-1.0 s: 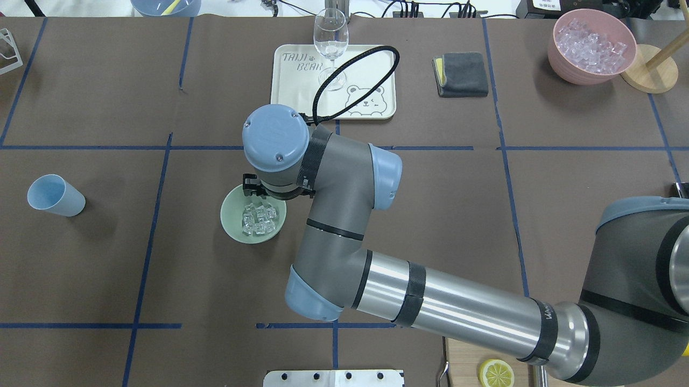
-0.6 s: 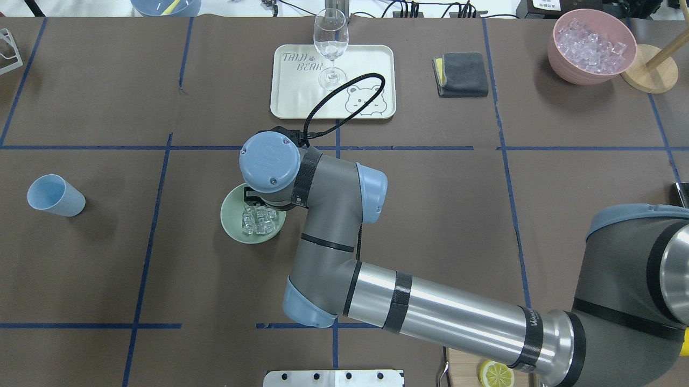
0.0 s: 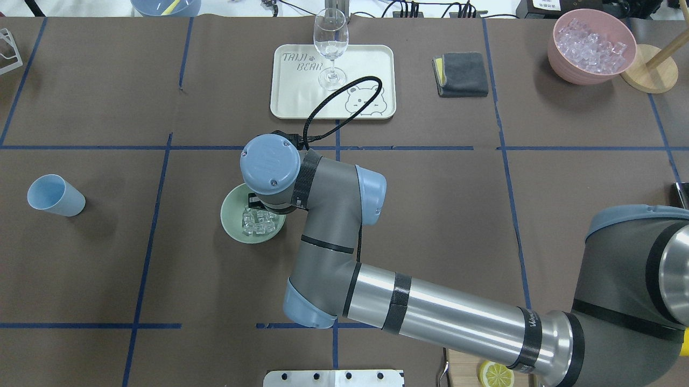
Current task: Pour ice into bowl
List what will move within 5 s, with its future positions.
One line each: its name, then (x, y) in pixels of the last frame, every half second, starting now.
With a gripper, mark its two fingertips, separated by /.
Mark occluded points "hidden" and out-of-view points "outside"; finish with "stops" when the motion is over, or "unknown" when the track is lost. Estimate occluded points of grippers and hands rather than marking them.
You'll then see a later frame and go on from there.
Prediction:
green bowl with ice: (253, 214) (278, 189) (331, 166) (452, 147) (547, 173) (587, 195) (591, 198) stops
robot's right gripper: (281, 208)/(291, 207) (277, 199)/(279, 199) (359, 159)/(361, 159) (478, 140)/(479, 140) (576, 165)/(578, 165) (611, 190)/(612, 190) (609, 190)/(618, 188) (631, 171)/(666, 164) outside outside outside

